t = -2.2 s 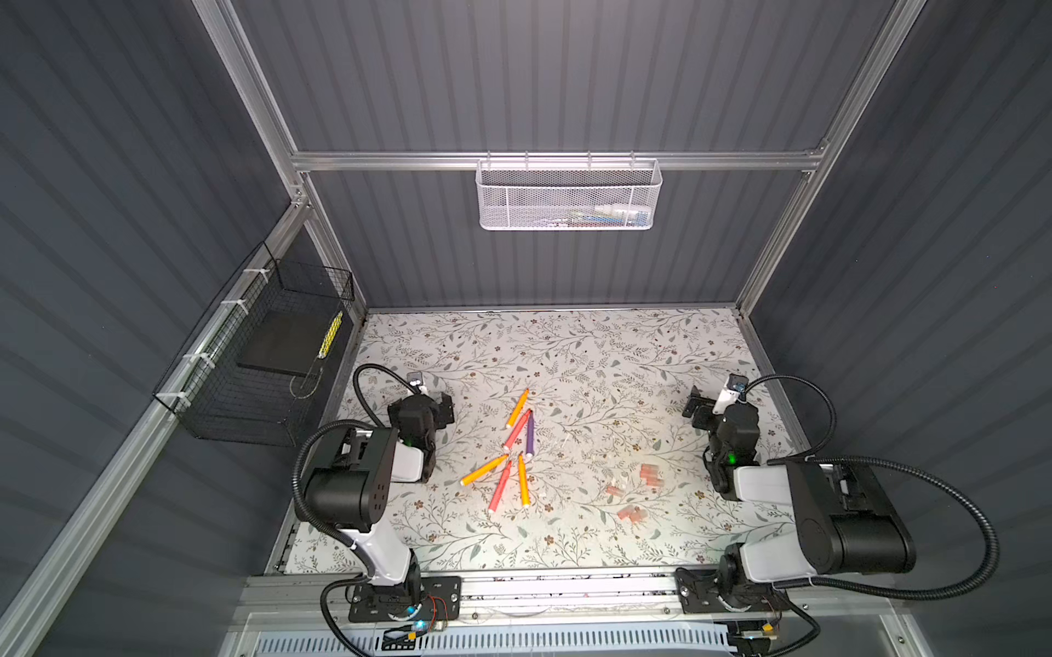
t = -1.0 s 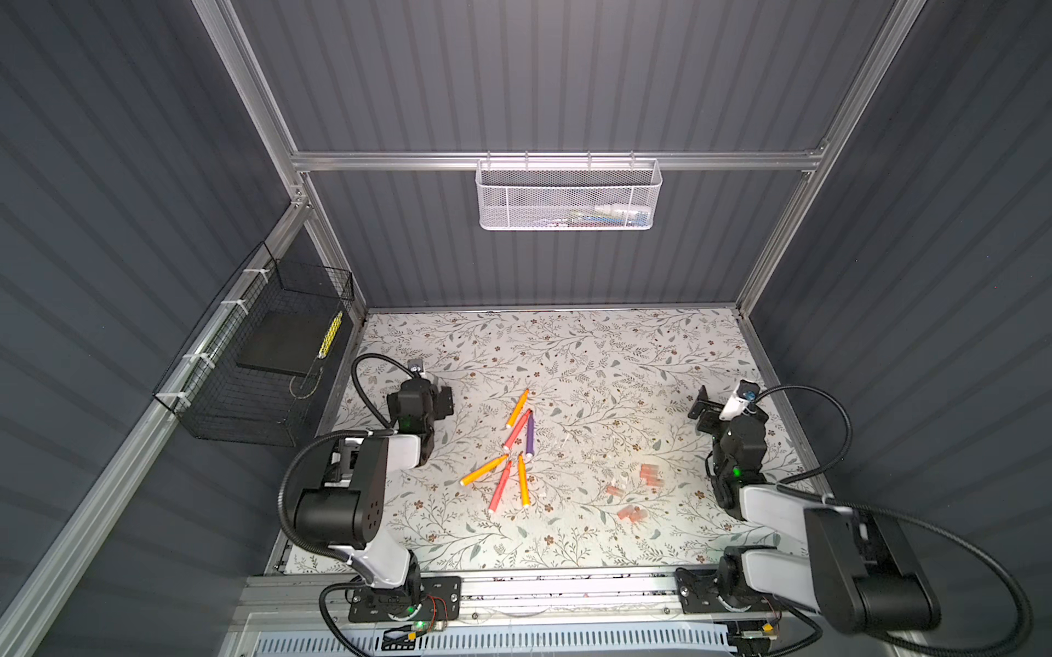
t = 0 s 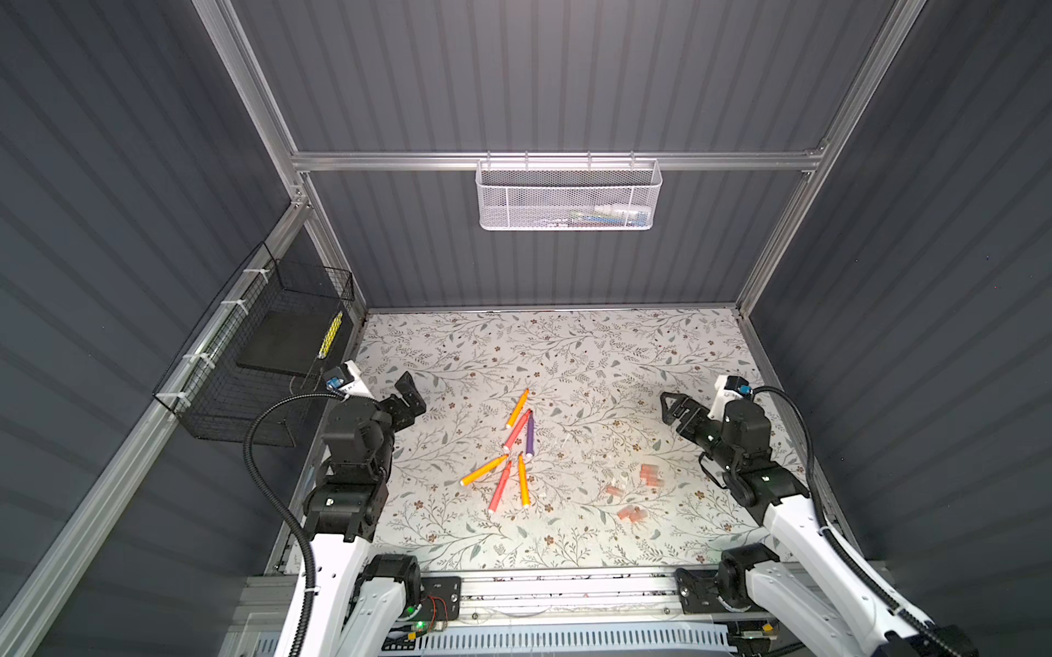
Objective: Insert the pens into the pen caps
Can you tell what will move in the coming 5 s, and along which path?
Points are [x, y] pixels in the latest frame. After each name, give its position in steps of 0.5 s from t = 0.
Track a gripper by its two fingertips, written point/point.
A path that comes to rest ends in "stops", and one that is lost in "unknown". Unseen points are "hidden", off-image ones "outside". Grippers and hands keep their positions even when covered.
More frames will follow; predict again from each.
purple pen: [529, 434] [529, 434] [529, 434] hidden hidden hidden hidden [569, 368] [582, 382] [590, 395] [591, 401]
robot's left gripper: [365, 396]/[409, 376] [352, 434]/[394, 403] [395, 442]/[424, 420] [498, 450]/[524, 446] [525, 445]/[545, 444] [521, 449]/[539, 449] [530, 445]/[535, 445] [550, 420]/[555, 421] [571, 413]/[576, 416] [580, 413]/[585, 416] [582, 417]/[587, 421]
robot's right gripper: [666, 395]/[695, 411] [686, 389]/[723, 408] [683, 391]/[720, 410] [682, 391]/[720, 409] [681, 391]/[719, 409] [681, 390]/[719, 408] [654, 373]/[687, 392] [645, 379]/[672, 397] [592, 395]/[609, 401] [584, 392]/[595, 396] [590, 386]/[598, 390]

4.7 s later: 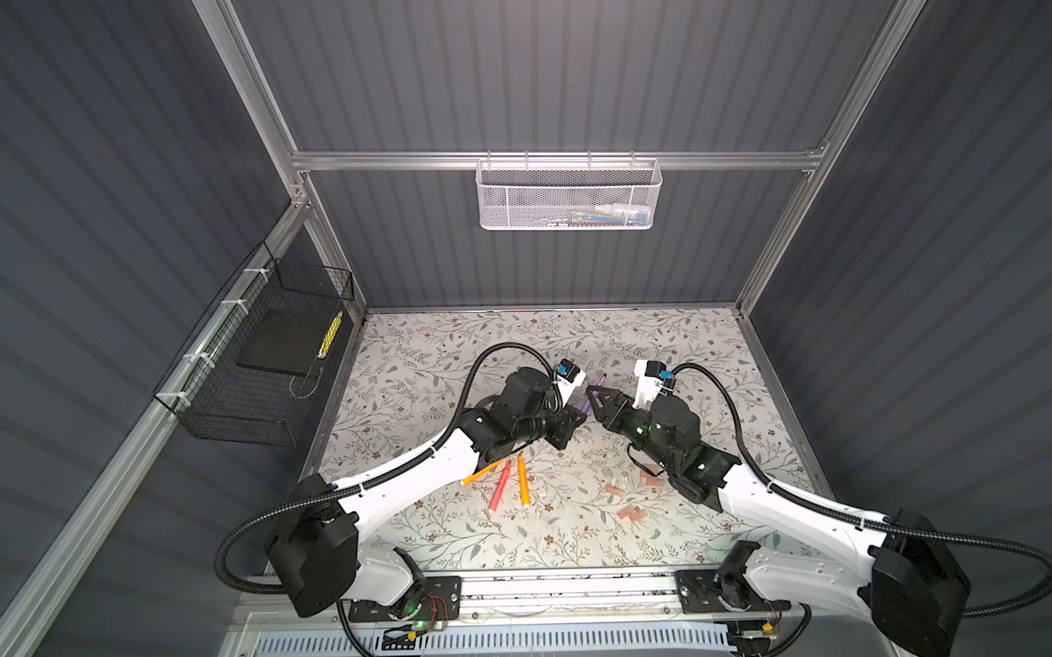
purple pen: [590, 397] [592, 404] [588, 401] [564, 395] [539, 389] [513, 388] stops
robot's left gripper: [580, 415]/[584, 418] [583, 418]/[588, 421] [578, 412]/[592, 423] [583, 413]/[587, 416] [544, 400]/[550, 402] [508, 395]/[514, 396] [503, 396]/[509, 396] [504, 397]/[510, 398] stops
robot's right gripper: [588, 387]/[598, 391] [593, 387]/[597, 389] [589, 389]/[592, 390] [580, 390]/[583, 392] [581, 384]/[603, 393] [578, 385]/[600, 390] [578, 397]/[605, 400] [629, 428]/[648, 436] [624, 464]/[639, 471] [602, 479]/[618, 487] [599, 484]/[615, 493]

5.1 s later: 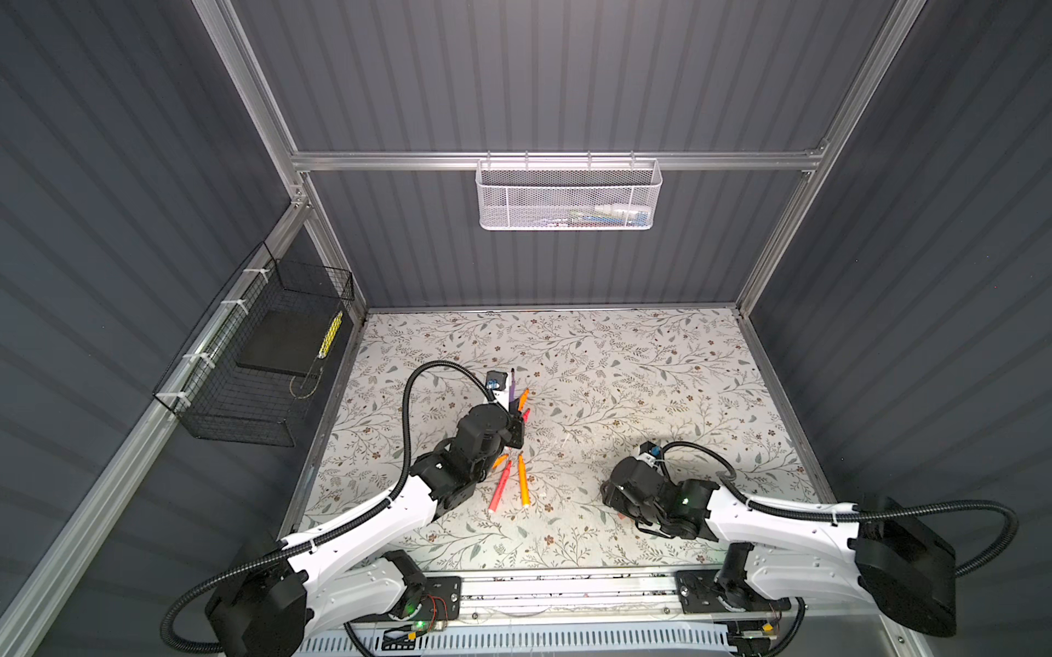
purple pen: [511, 393] [511, 393] [511, 392] [508, 390] [501, 388] [503, 391] [509, 400] [515, 404] [531, 417] [572, 447] [586, 444]
robot's left gripper: [512, 400]/[518, 401] [512, 400]/[517, 401] [512, 400]/[517, 401] [507, 397]/[513, 398] [501, 394]/[507, 395] [499, 400]/[505, 400] [521, 405]/[526, 407] [525, 411]/[530, 413] [539, 430]/[543, 432] [576, 462]/[580, 464] [599, 460]/[603, 462]
robot's right gripper: [599, 486]/[615, 495] [602, 483]/[620, 493] [595, 478]/[612, 485] [599, 480]/[612, 484] [597, 484]/[612, 488] [602, 483]/[607, 484] [602, 459]/[607, 460] [635, 416]/[639, 418] [628, 407]/[632, 408] [615, 404]/[618, 405] [611, 407]/[613, 408]

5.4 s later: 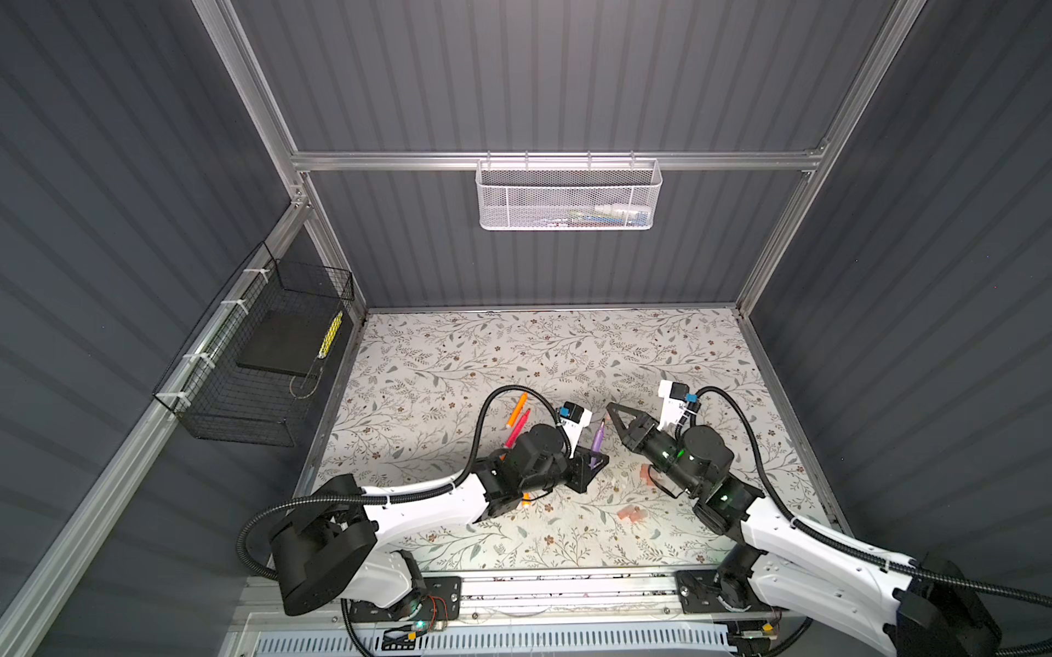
translucent pink pen cap: hidden hidden hidden hidden hidden hidden hidden [612, 416] [610, 408] [590, 412] [589, 414]
robot's left gripper: [603, 458]/[607, 460] [604, 459]/[608, 461] [608, 455]/[612, 457] [608, 457]/[612, 459] [606, 460]/[610, 462] [606, 459]/[610, 461] [605, 453]/[610, 455] [612, 456]/[616, 458] [611, 447]/[615, 449] [586, 428]/[590, 432] [587, 434]/[591, 438]
robot's right gripper: [609, 405]/[611, 406] [606, 407]/[608, 408] [608, 406]/[610, 407] [608, 407]/[611, 408] [608, 401]/[610, 402] [605, 407]/[607, 407] [603, 412]/[605, 413] [609, 416]/[612, 417] [606, 423]/[618, 425] [615, 411]/[631, 412] [607, 383]/[622, 383]

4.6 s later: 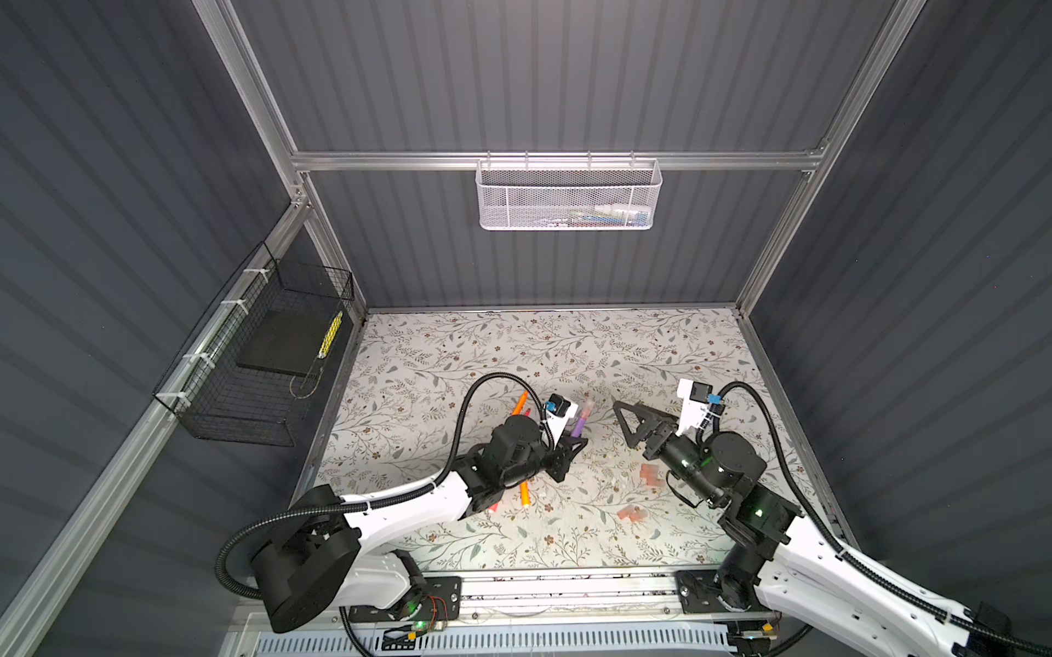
purple pen: [575, 434] [579, 434] [581, 435] [583, 436] [579, 441] [569, 450] [565, 460] [557, 466] [552, 437] [552, 418] [561, 419]
translucent pink pen cap: [585, 414] [590, 414] [592, 416] [593, 418] [593, 419] hidden hidden hidden hidden [558, 397] [562, 396]
robot's left gripper: [582, 437]/[586, 440] [587, 435]/[591, 439] [589, 440]/[593, 444] [592, 440]/[595, 445] [593, 447]/[596, 451] [574, 455]/[578, 459] [572, 465]/[575, 468] [565, 471]/[568, 474] [566, 469]/[569, 473] [559, 420]/[563, 422] [570, 424]/[574, 427]
robot's right gripper: [616, 405]/[634, 405] [601, 384]/[615, 383] [589, 391]/[598, 390] [584, 395]/[588, 395] [583, 402]/[585, 402] [570, 412]/[572, 413] [568, 421]/[570, 421] [560, 427]/[563, 429] [562, 426]/[565, 427] [571, 428]/[586, 427] [551, 414]/[569, 413]

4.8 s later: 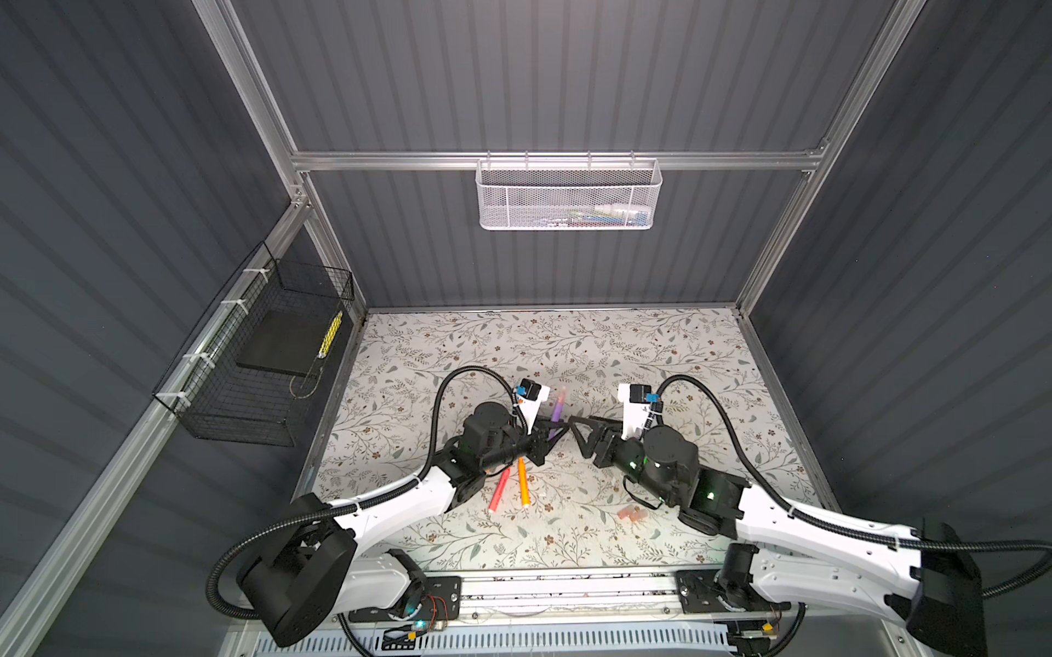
purple pen: [556, 417] [570, 422] [587, 427] [606, 436] [603, 438] [600, 432] stops
translucent pink pen cap: [562, 396] hidden hidden hidden hidden [603, 411] stops
robot's left gripper: [564, 424]/[568, 426] [571, 426]/[575, 429] [560, 418]/[572, 426] [544, 412]/[560, 418] [520, 408]/[537, 411] [514, 408]/[529, 410] [513, 415]/[528, 418] [506, 423]/[521, 426] [506, 425]/[521, 428] [509, 429]/[523, 432] [511, 433]/[526, 436]
robot's right gripper: [570, 418]/[587, 417] [551, 404]/[557, 404] [596, 395]/[600, 396] [606, 417]/[610, 419] [603, 415]/[607, 417] [603, 416]/[609, 419] [603, 412]/[621, 422] [610, 395]/[638, 408] [595, 401]/[616, 404] [590, 402]/[614, 406] [617, 401]/[643, 406]

